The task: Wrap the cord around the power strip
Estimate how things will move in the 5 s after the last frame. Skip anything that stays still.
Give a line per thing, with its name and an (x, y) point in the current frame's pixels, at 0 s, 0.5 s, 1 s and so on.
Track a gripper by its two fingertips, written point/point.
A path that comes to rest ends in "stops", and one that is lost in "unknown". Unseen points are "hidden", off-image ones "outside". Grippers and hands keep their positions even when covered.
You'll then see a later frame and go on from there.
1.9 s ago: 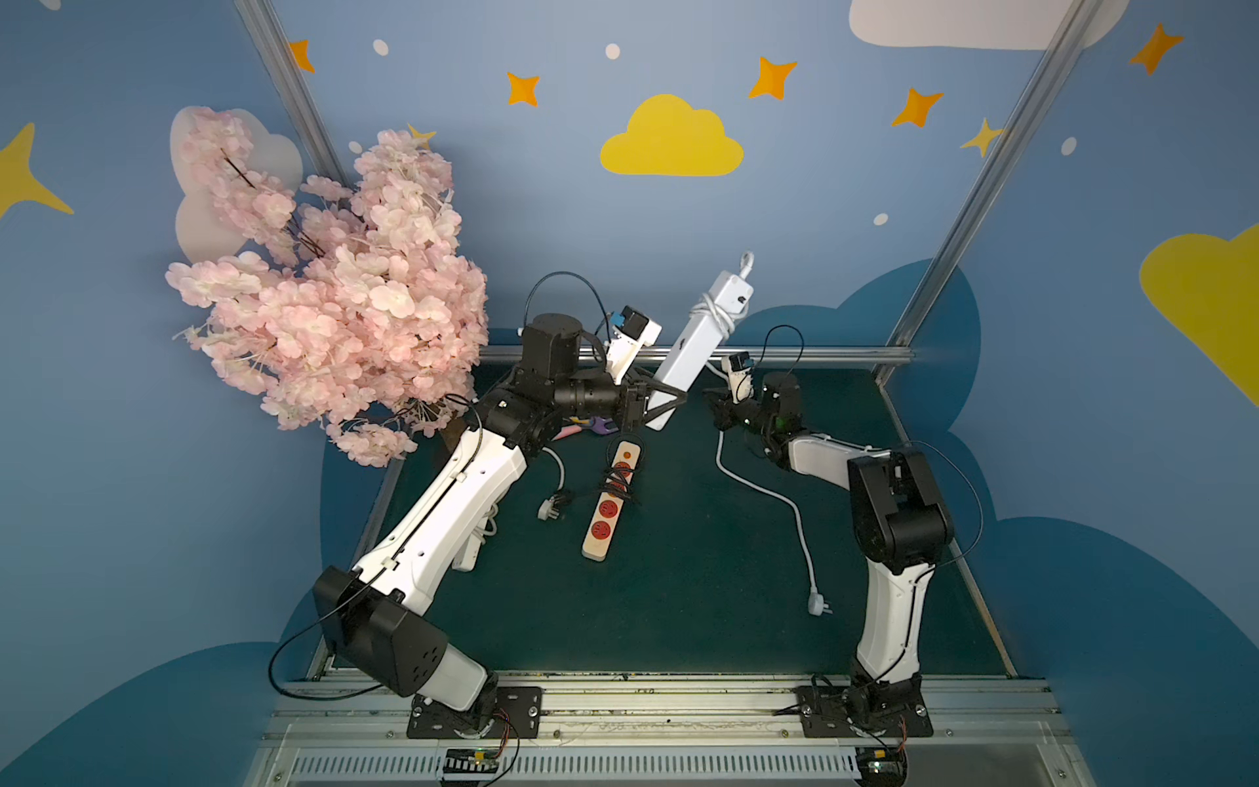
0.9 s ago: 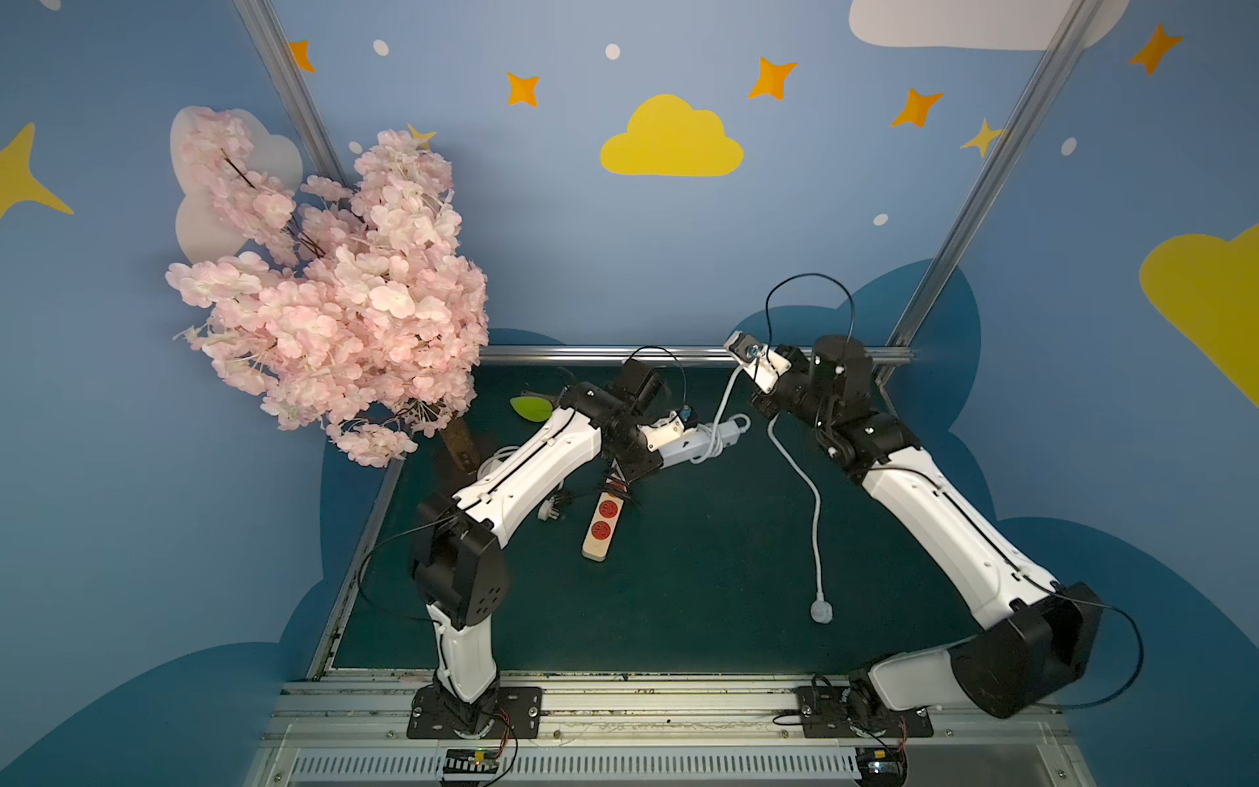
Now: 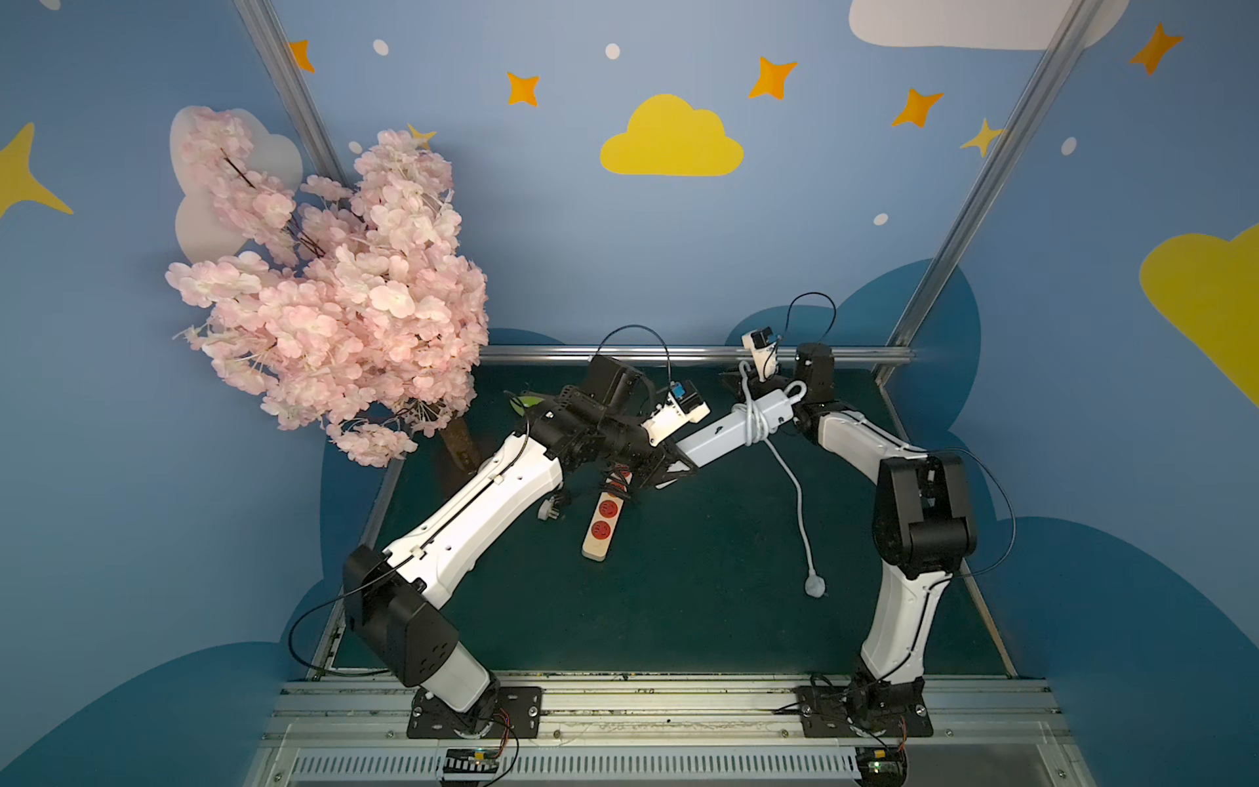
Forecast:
pale blue power strip with cord: (732, 433) (677, 375) (636, 336) (680, 414) (715, 455) (722, 426) (700, 375) (658, 343) (673, 403) (709, 453) (721, 441)
robot's left gripper: (689, 459)/(695, 469) (676, 420)/(684, 428) (597, 360)/(607, 363) (632, 434)/(640, 443) (673, 473)/(678, 483) (689, 455)/(693, 465) (678, 412)/(684, 420) (603, 358)/(613, 360) (634, 416)/(642, 425) (678, 490)/(682, 499) (678, 471)/(680, 480)
robot's right gripper: (720, 376)/(729, 371) (716, 409)/(717, 409) (690, 445)/(691, 444) (735, 392)/(736, 391) (729, 380)/(730, 379) (725, 384)/(733, 377) (716, 403)/(718, 402) (679, 441)/(679, 441) (712, 433)/(712, 432) (733, 402)/(734, 401) (714, 430)/(718, 419)

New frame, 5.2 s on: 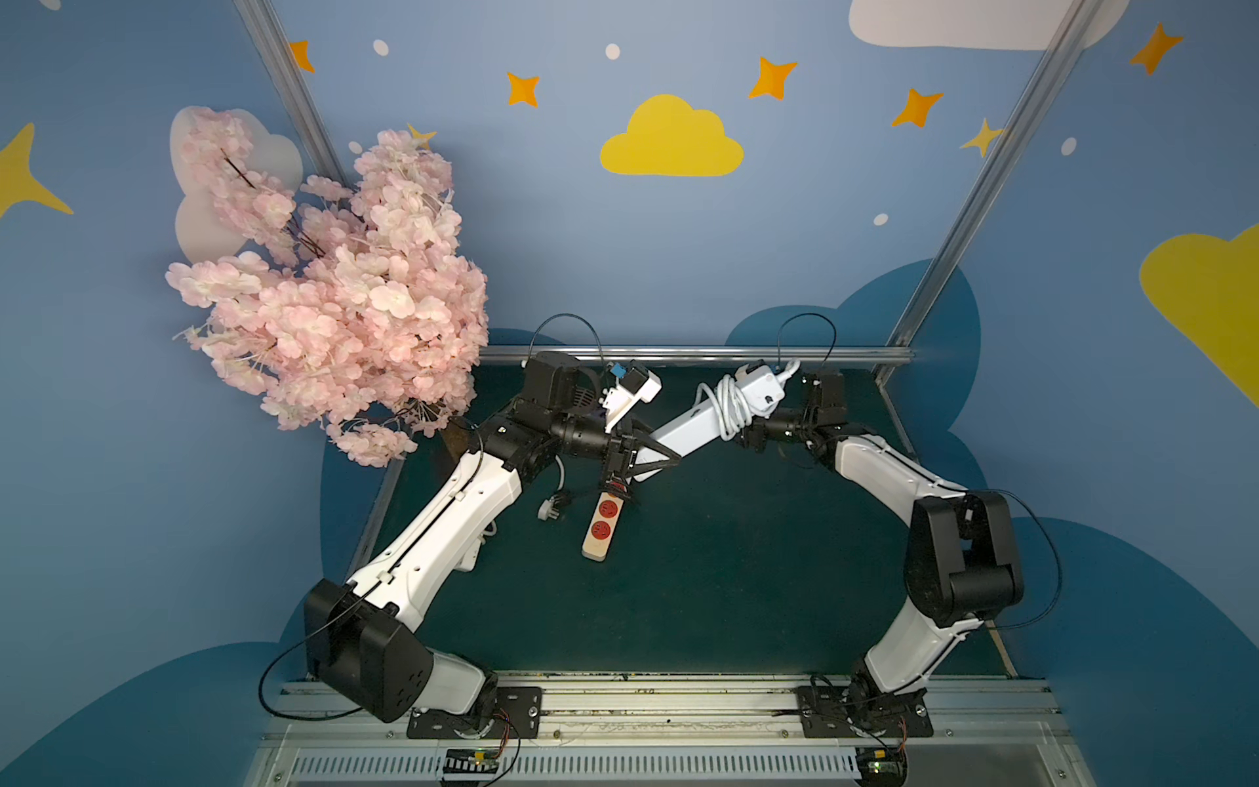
pale blue power strip with cord: (714, 415) (710, 394) (708, 383) (708, 382) (708, 382) (714, 380) (694, 357) (674, 366) (689, 443) (731, 476) (740, 472)
robot's left gripper: (676, 448)/(678, 457) (672, 423)/(675, 431) (672, 420)/(677, 425) (676, 414)/(681, 419) (675, 414)/(681, 419) (680, 412)/(686, 417) (673, 403)/(679, 408) (623, 391)/(633, 397) (661, 468)/(668, 478) (687, 496)/(690, 503) (706, 490)/(706, 491)
robot's right gripper: (708, 424)/(714, 414) (698, 434)/(711, 419) (675, 467)/(692, 444) (644, 447)/(665, 431) (659, 452)/(682, 436) (640, 437)/(660, 424) (657, 448)/(660, 447) (719, 453)/(722, 450) (748, 404)/(751, 401) (744, 431)/(745, 428) (749, 444)/(749, 443)

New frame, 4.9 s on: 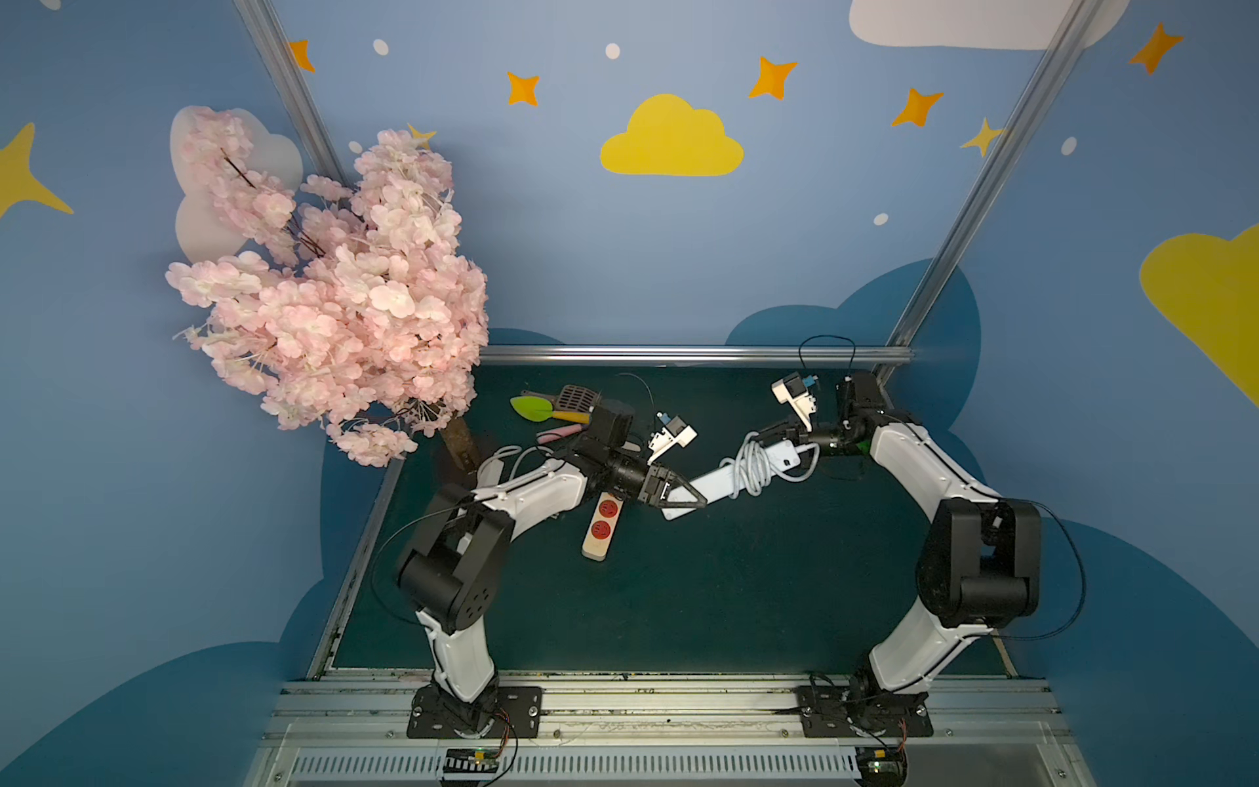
pale blue power strip with cord: (738, 476) (751, 456) (744, 475) (731, 493) (724, 498) stops
robot's left gripper: (703, 498)/(704, 500) (719, 482)/(721, 485) (722, 510)/(729, 510) (718, 521)/(724, 520) (708, 531)/(715, 530) (708, 538)/(721, 537) (679, 522)/(709, 529) (645, 505)/(677, 516) (603, 487)/(638, 500) (473, 496)/(515, 492) (473, 482)/(515, 479)
robot's right gripper: (744, 445)/(744, 443) (742, 450)/(743, 451) (745, 490)/(747, 492) (754, 496)/(769, 506) (765, 475)/(788, 489) (719, 482)/(743, 497) (720, 482)/(747, 492) (720, 476)/(755, 482) (744, 467)/(784, 467) (836, 477)/(881, 484) (822, 484)/(865, 486)

